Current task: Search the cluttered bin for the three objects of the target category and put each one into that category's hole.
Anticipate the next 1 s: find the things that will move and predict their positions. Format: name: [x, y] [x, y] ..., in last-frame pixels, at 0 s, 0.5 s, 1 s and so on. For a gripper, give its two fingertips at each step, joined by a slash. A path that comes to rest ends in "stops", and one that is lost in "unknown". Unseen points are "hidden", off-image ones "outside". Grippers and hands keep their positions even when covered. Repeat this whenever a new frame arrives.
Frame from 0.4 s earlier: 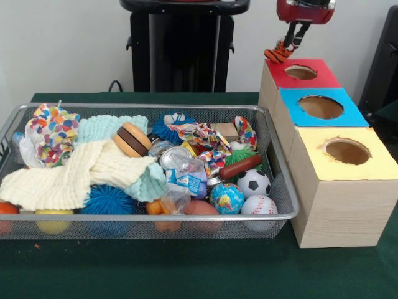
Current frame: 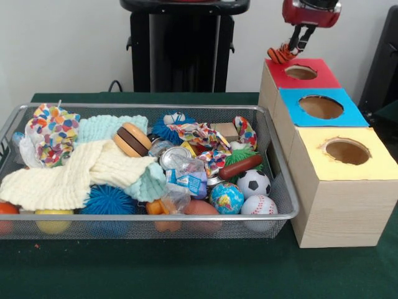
small plush tiger: [283, 54] [290, 57] [297, 62]
gripper: [295, 52]/[295, 52] [305, 66]/[305, 66] [307, 75]/[291, 73]

